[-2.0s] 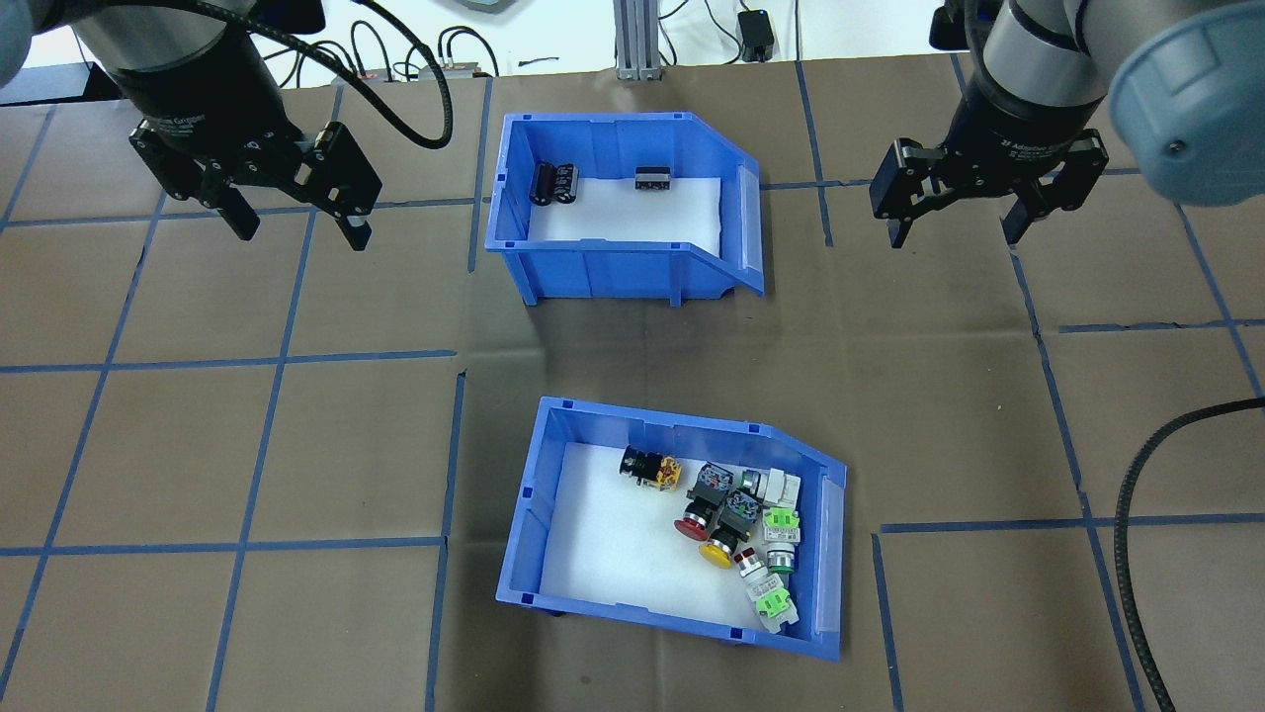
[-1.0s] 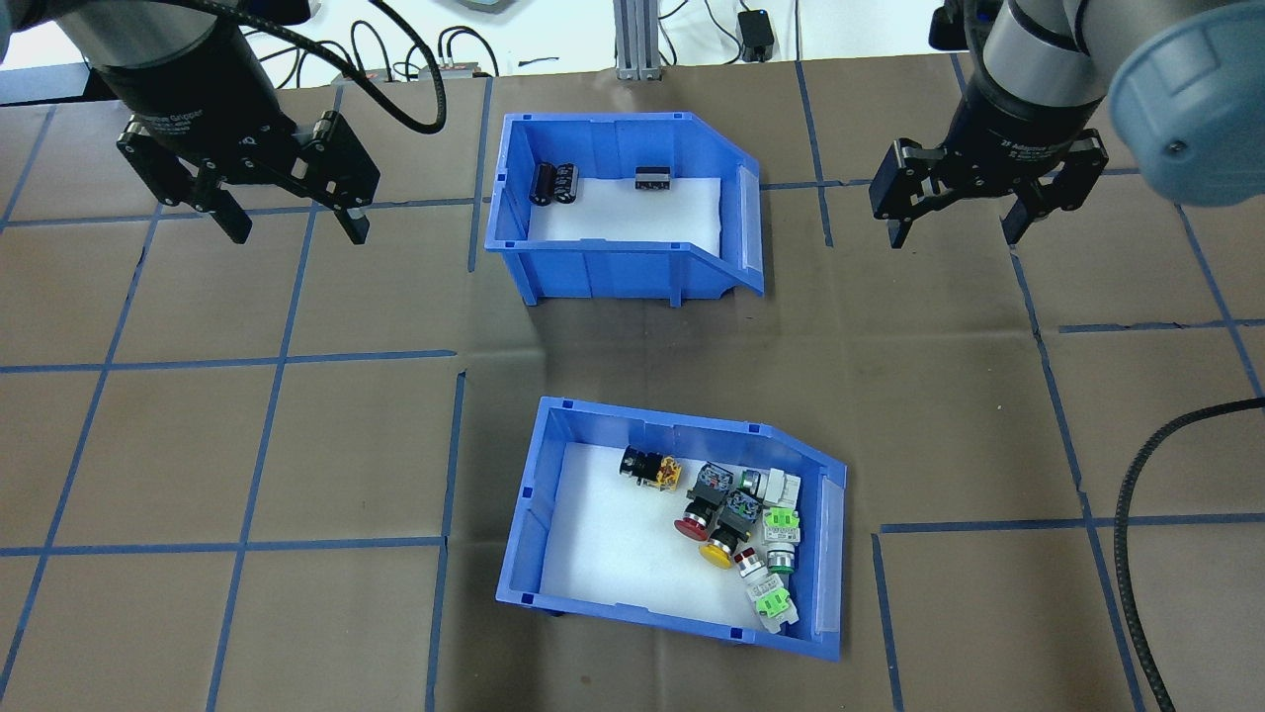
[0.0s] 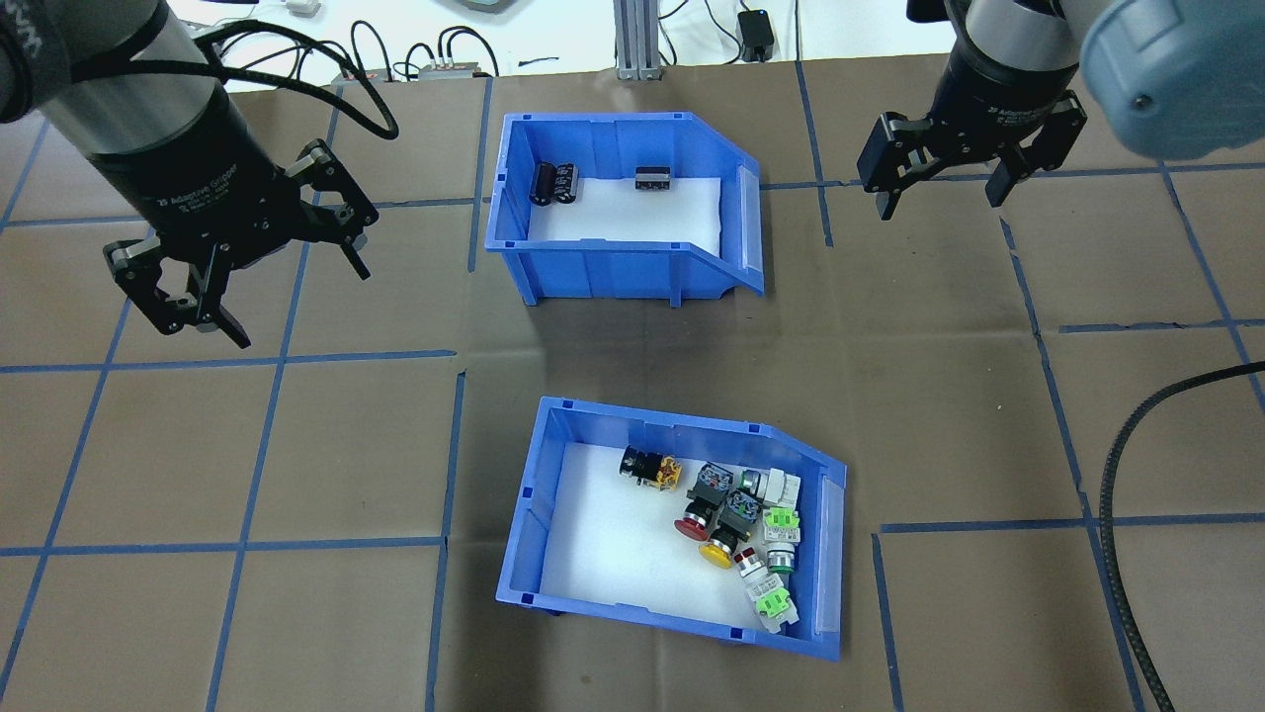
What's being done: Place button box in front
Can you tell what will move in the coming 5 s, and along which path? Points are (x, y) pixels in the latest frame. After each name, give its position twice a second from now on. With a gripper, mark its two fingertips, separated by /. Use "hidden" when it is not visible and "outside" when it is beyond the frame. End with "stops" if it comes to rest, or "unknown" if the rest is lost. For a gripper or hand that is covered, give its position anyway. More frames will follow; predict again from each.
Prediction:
blue bin with colored buttons: (672, 526) (672, 526) (672, 526) (672, 526) (672, 526) (672, 526) (672, 526) (672, 526) (672, 526) (664, 514) (625, 461)
blue bin with black capacitors: (625, 208) (625, 208) (625, 208) (625, 208) (625, 208) (625, 208) (625, 208) (623, 203) (627, 183) (700, 148) (834, 127)
robot's left gripper: (248, 336)/(358, 274) (313, 421)/(394, 329) (432, 528)/(485, 423) (526, 623)/(559, 515) (580, 654)/(600, 550) (600, 671)/(618, 570) (605, 673)/(622, 574) (615, 670)/(630, 578) (641, 638)/(644, 620) (666, 626)/(666, 626) (629, 576)/(629, 576)
robot's right gripper: (886, 211)/(988, 200) (855, 168)/(940, 132) (733, 146)/(786, 90) (623, 218)/(647, 152) (578, 276)/(586, 211) (587, 299)/(590, 236) (593, 278)/(594, 255) (609, 259)/(609, 257) (609, 228)/(609, 227) (684, 186)/(684, 184) (820, 146)/(820, 145)

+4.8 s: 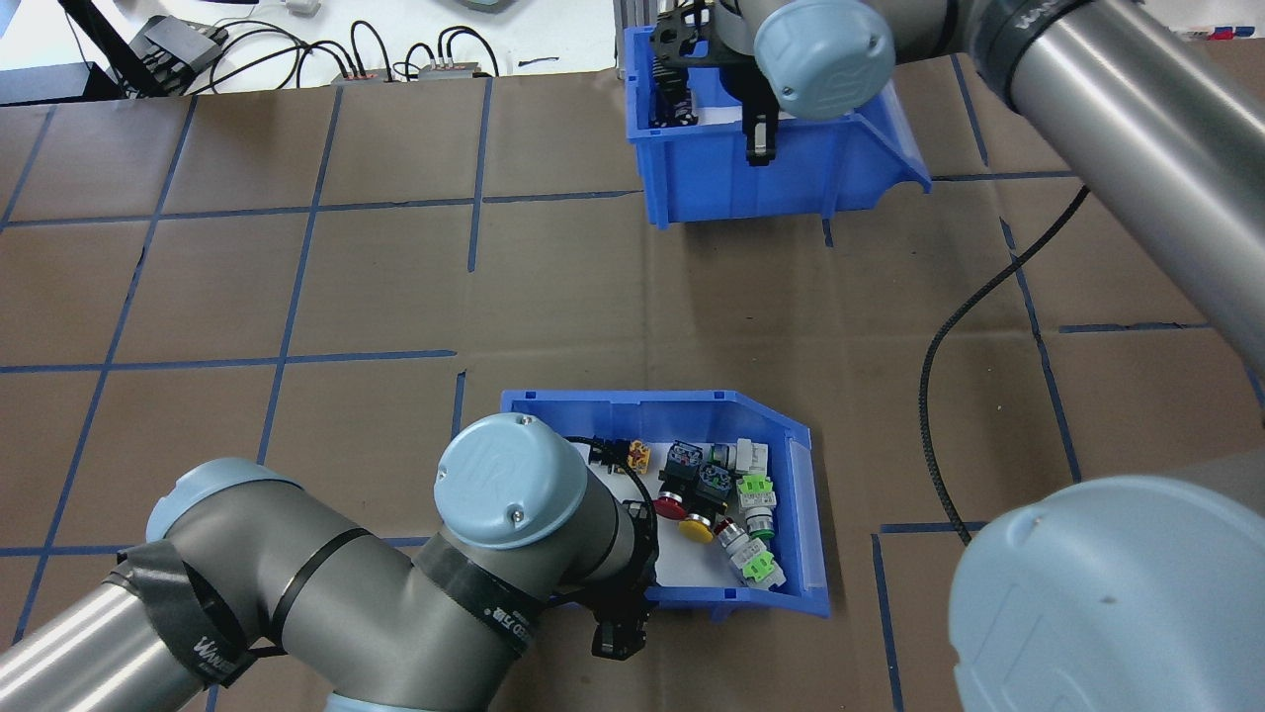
blue bin with colored buttons: (656, 500) (579, 403) (518, 304) (509, 204) (586, 165) (640, 161) (652, 177) stops
blue bin with black capacitors: (771, 125) (929, 131) (1055, 159) (1081, 241) (1083, 260) (1090, 265) (1093, 276) (1071, 331) (1038, 395) (1007, 394) (893, 387)
robot's left gripper: (653, 602)/(653, 602) (578, 519)/(578, 519) (493, 390)/(493, 390) (495, 271)/(495, 271) (577, 219)/(577, 219) (641, 225)/(647, 201) (641, 233)/(655, 169) (601, 216)/(617, 149) (459, 198)/(506, 132) (348, 200)/(434, 151) (295, 226)/(400, 211)
robot's right gripper: (760, 160)/(760, 159) (927, 141)/(927, 141) (1081, 197)/(1081, 197) (1104, 295)/(1104, 295) (1122, 328)/(1122, 328) (1127, 322)/(1127, 322) (1118, 337)/(1118, 337) (1108, 383)/(1108, 383) (1059, 472)/(1059, 472) (1023, 465)/(1023, 464) (895, 451)/(895, 450)

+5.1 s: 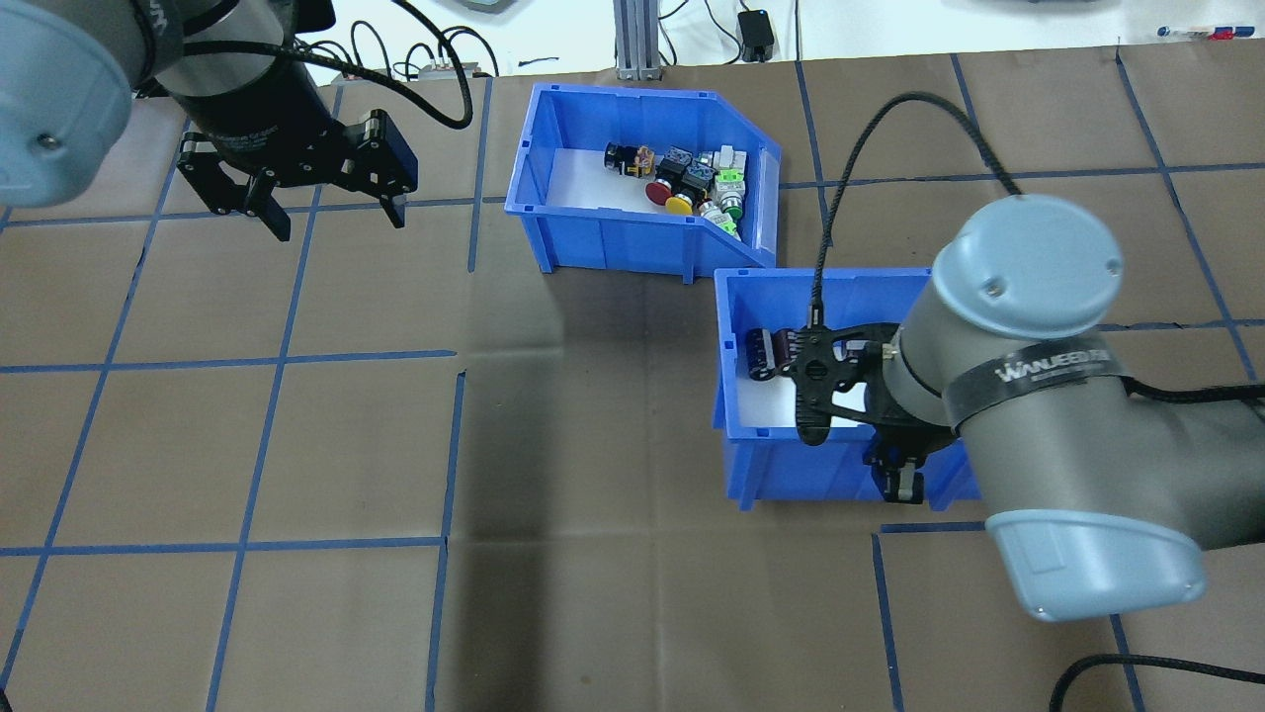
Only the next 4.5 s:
blue bin with black capacitors: (872, 386) (771, 409) (739, 419) (716, 429) (712, 438) stops
robot's left gripper: (292, 234)/(397, 223) (286, 274)/(391, 273) (285, 313)/(391, 311) (243, 316)/(350, 317) (188, 308)/(299, 307) (222, 306)/(334, 305) (239, 308)/(352, 307) (240, 310)/(352, 309) (244, 290)/(355, 291) (237, 301)/(350, 302)
robot's right gripper: (870, 456)/(870, 455) (763, 478)/(763, 478) (728, 494)/(728, 493) (709, 522)/(709, 487) (702, 553)/(703, 464) (703, 518)/(707, 428) (745, 443)/(761, 353) (838, 331)/(893, 259) (868, 190)/(959, 159) (871, 171)/(971, 169)

